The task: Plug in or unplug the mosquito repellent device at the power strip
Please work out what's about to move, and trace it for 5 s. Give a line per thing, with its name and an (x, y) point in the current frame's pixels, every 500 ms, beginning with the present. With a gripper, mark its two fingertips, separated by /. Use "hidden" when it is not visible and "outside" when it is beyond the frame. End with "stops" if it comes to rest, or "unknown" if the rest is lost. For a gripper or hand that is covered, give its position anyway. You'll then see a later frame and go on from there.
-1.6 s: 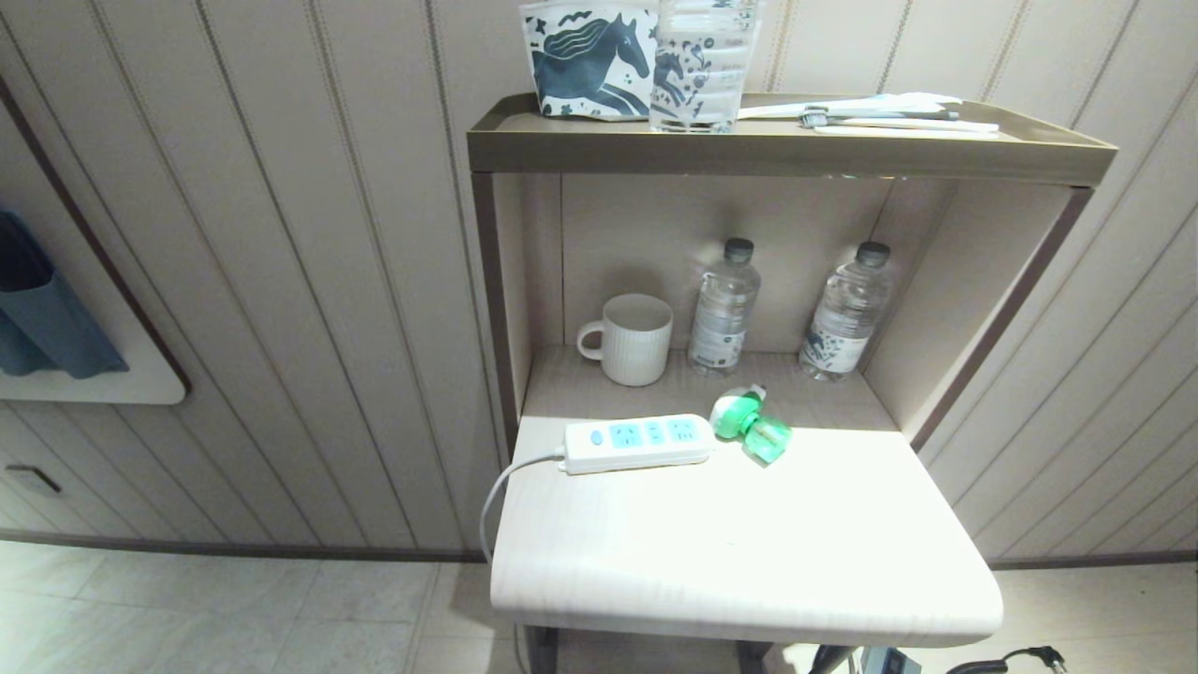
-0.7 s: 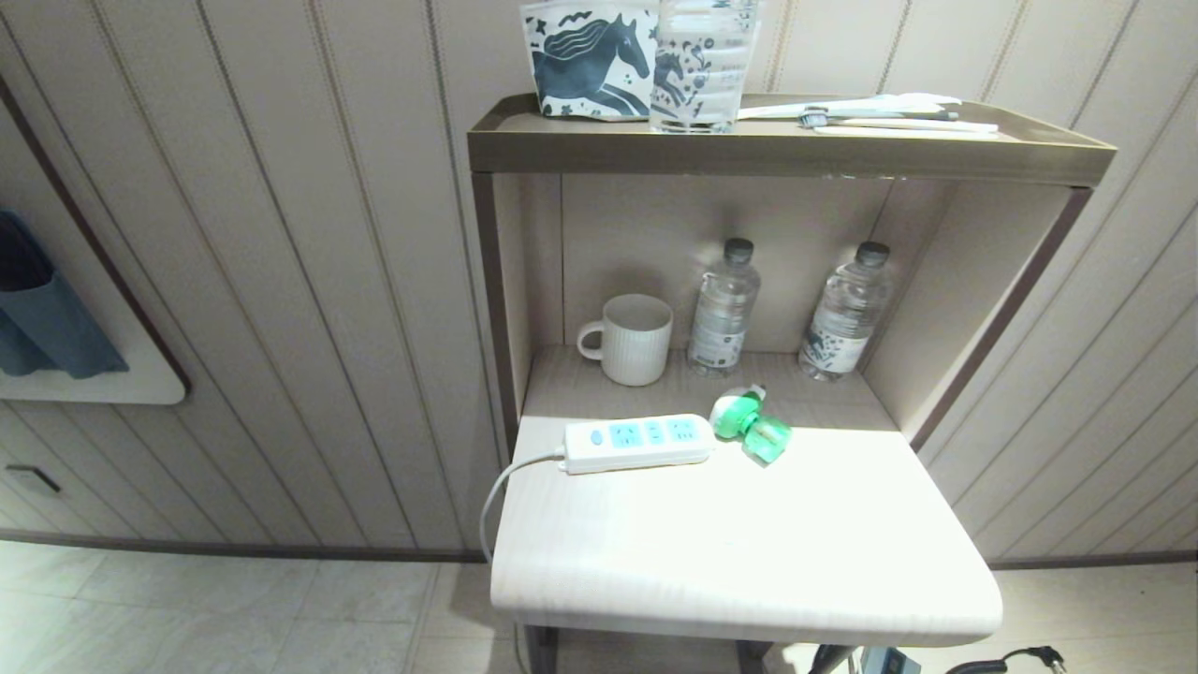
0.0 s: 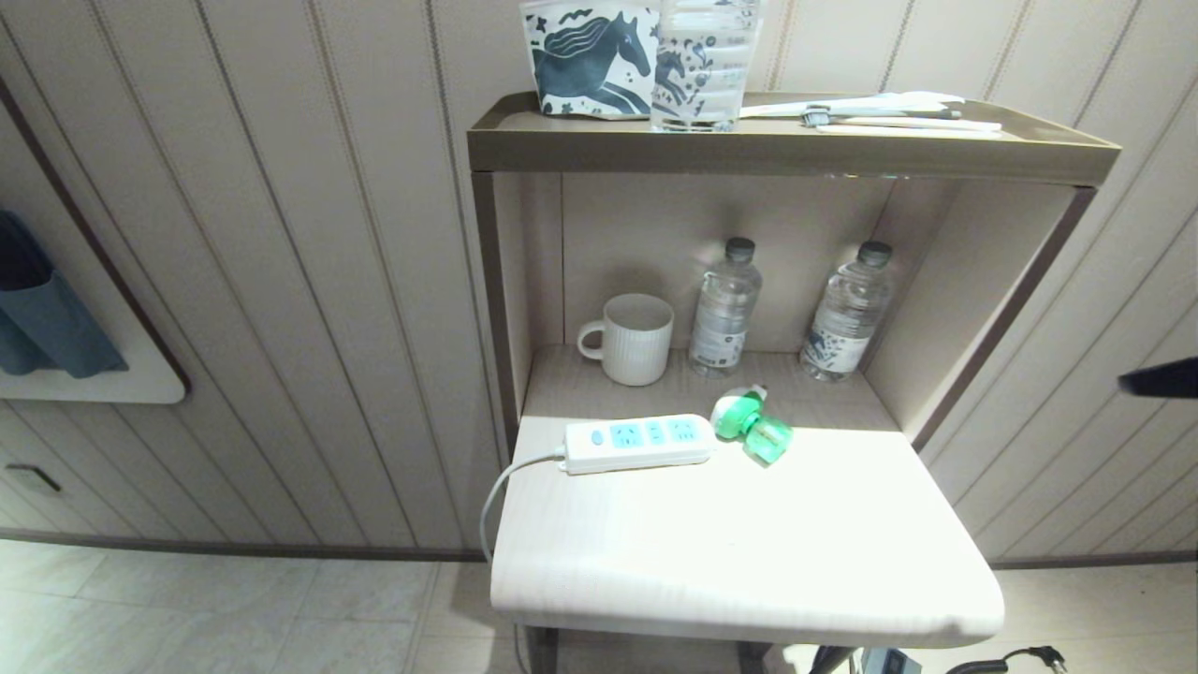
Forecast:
robot's right gripper: (1111, 384)/(1115, 383) (915, 441)/(918, 440) (912, 484)/(915, 482) (851, 470)/(853, 468) (768, 440)/(770, 438) (764, 439)/(766, 437) (754, 444)/(779, 422) (752, 447)/(805, 408) (732, 453)/(790, 407) (720, 443)/(779, 399) (716, 448)/(760, 415)

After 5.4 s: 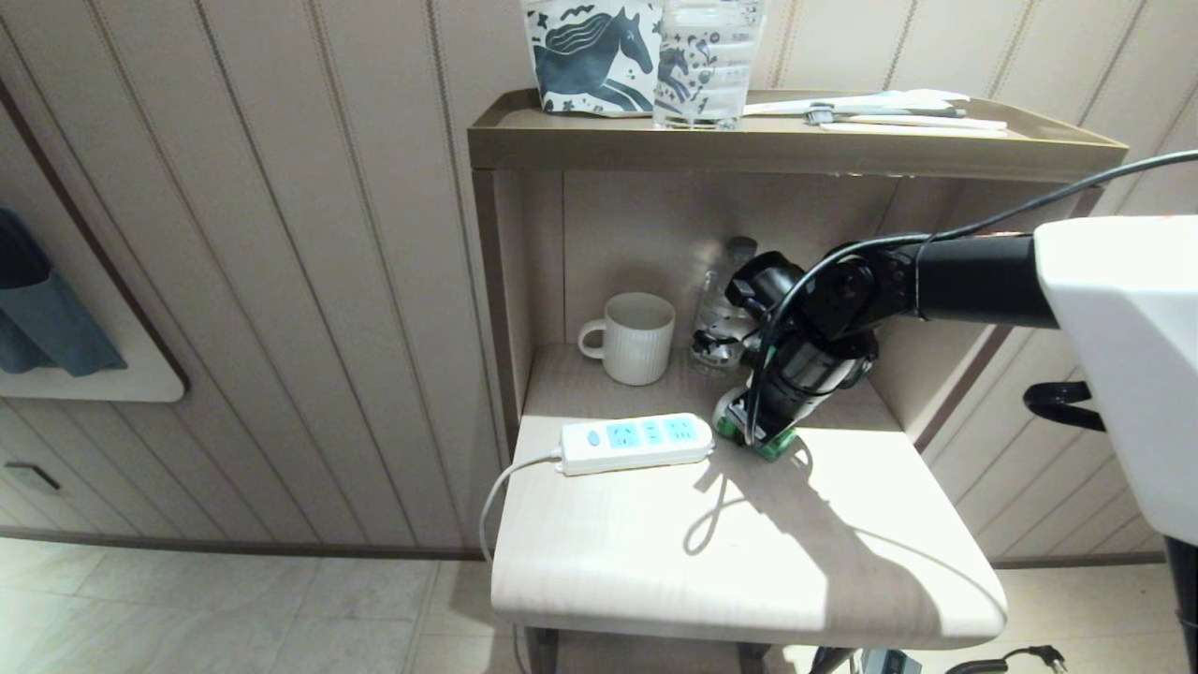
green and white mosquito repellent device: (754, 423) (777, 413) (841, 427) (911, 411) (964, 393) (928, 410) (892, 419) (880, 428) (896, 448) (912, 462) (919, 465)
robot's right gripper: (735, 445)/(759, 427) (754, 437)/(780, 418) (813, 455)/(846, 437) (860, 419)/(907, 409) (903, 397)/(960, 398) (878, 414)/(932, 416) (847, 425)/(900, 423) (838, 432)/(889, 428) (855, 458)/(907, 451) (878, 484)/(930, 475) (873, 479)/(925, 470)

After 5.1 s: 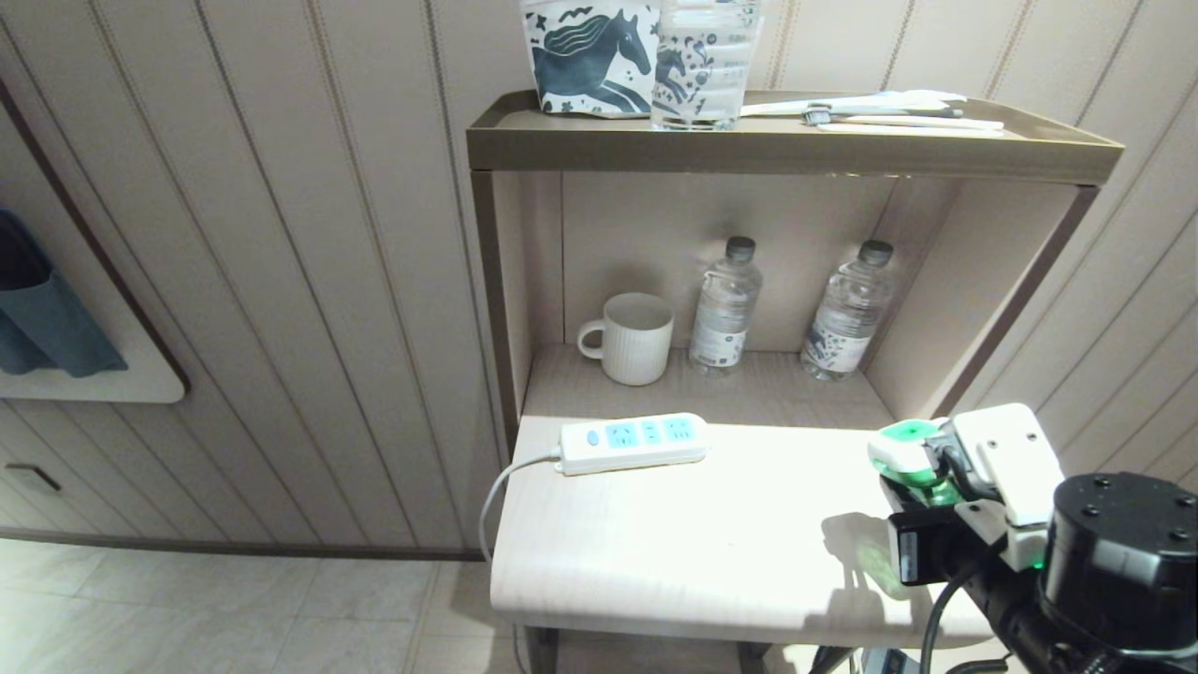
green and white mosquito repellent device: (917, 462) (924, 455) (933, 434) (942, 409) (952, 383) (910, 377) (870, 372) (859, 368) (855, 370) (859, 373) (864, 377)
white power strip with blue sockets: (635, 442) (635, 439) (636, 428) (638, 412) (640, 397) stops
robot's right gripper: (873, 476)/(925, 467) (877, 467)/(928, 458) (879, 447)/(931, 440) (897, 413)/(951, 409) (894, 382)/(947, 390) (843, 380)/(891, 390) (821, 371)/(866, 379) (811, 366)/(855, 374) (809, 368)/(852, 376) (813, 369)/(857, 377) (819, 373)/(863, 381)

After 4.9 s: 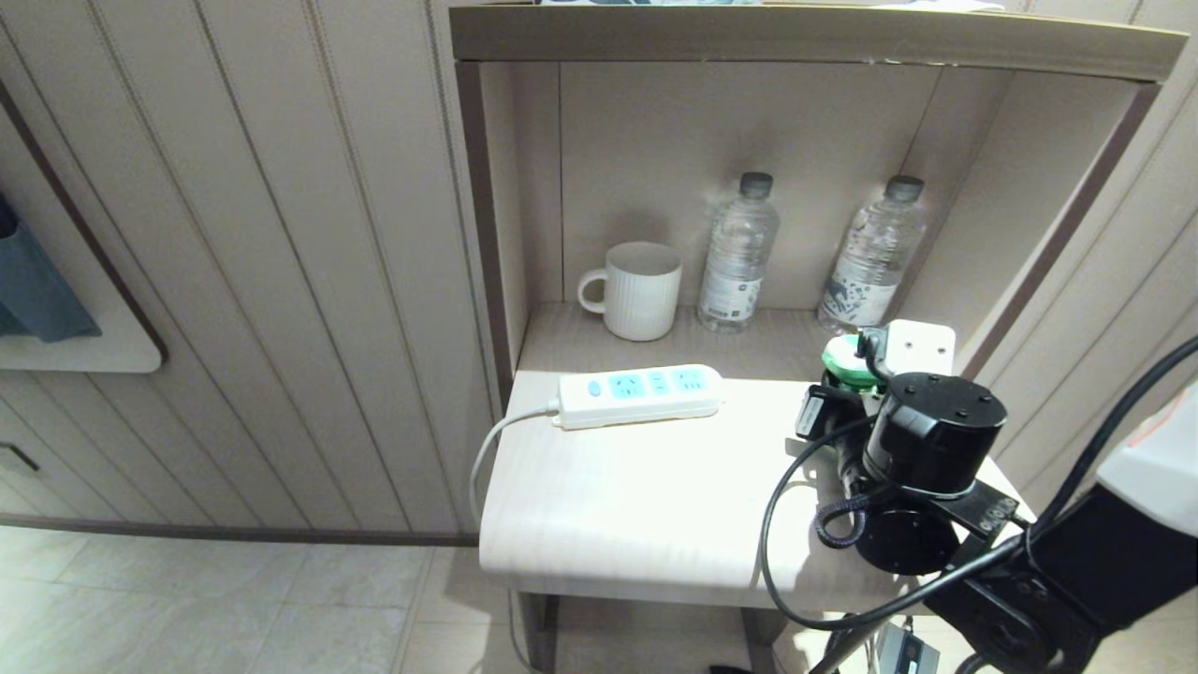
robot's right gripper: (819, 372)/(863, 380) (818, 378)/(862, 386) (811, 371)/(886, 384) (802, 378)/(899, 395) (808, 399)/(919, 415) (816, 428)/(937, 441) (882, 461)/(1021, 472) (951, 494)/(1115, 483) (1092, 391)/(1187, 381) outside outside

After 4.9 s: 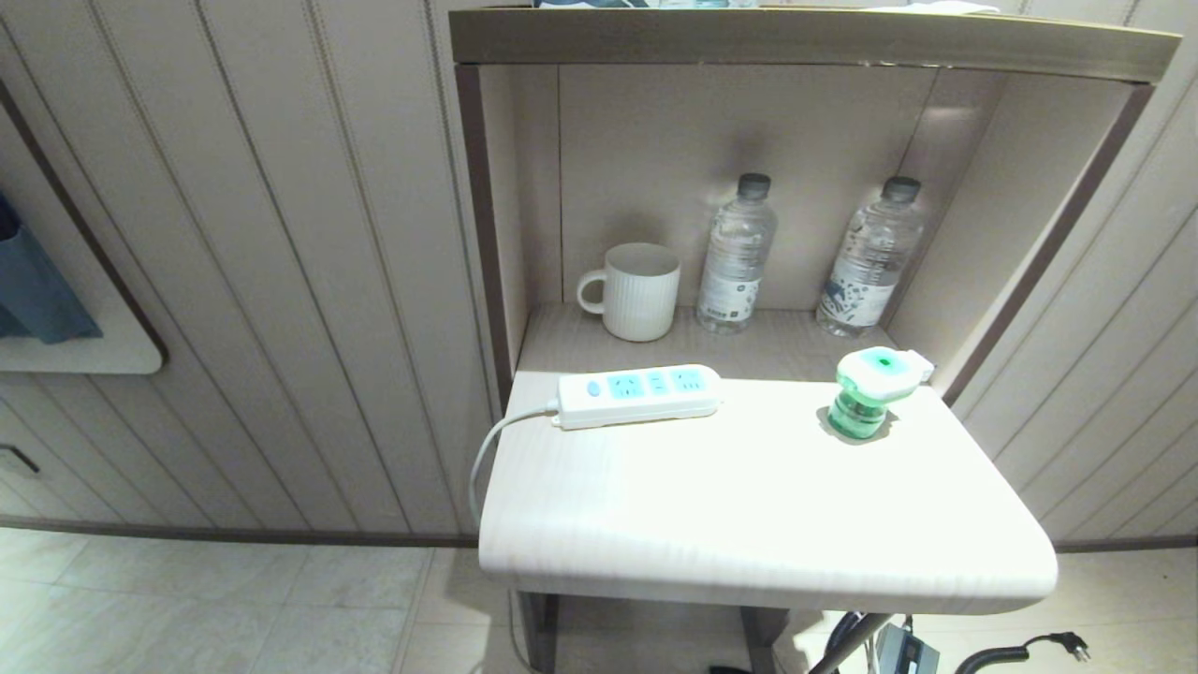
white power strip with blue sockets: (640, 395) (640, 395) (640, 395) (640, 395) (640, 395) (641, 401) (642, 413) (644, 426) (644, 438) (637, 438) (630, 436)
robot's right gripper: outside (1008, 380)/(1012, 378) (741, 353)/(744, 351) (645, 338)/(648, 337) (626, 342)/(629, 342) (615, 352)/(618, 351) (607, 372)/(610, 371) (614, 390)/(617, 389) (617, 391)/(620, 390) (592, 371)/(594, 370) (560, 393)/(563, 392)

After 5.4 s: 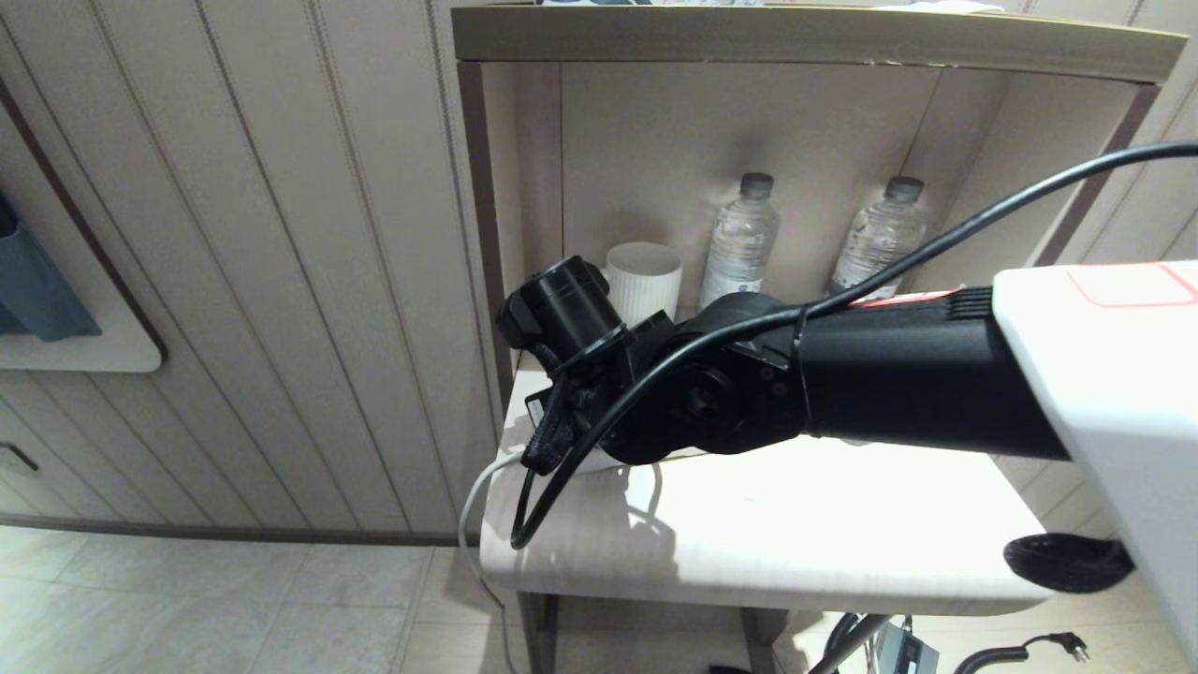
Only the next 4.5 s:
white power strip with blue sockets: (623, 434) (636, 444) (649, 454) (653, 460) (653, 477) stops
robot's right gripper: (567, 402)/(570, 401) (581, 405)/(584, 404) (592, 418)/(594, 417) (601, 425)/(605, 423) (613, 436)/(616, 434) (628, 374)/(631, 373) (710, 359)/(714, 358) (822, 371)/(826, 370) (1077, 456)/(1081, 456) (1120, 481)/outside

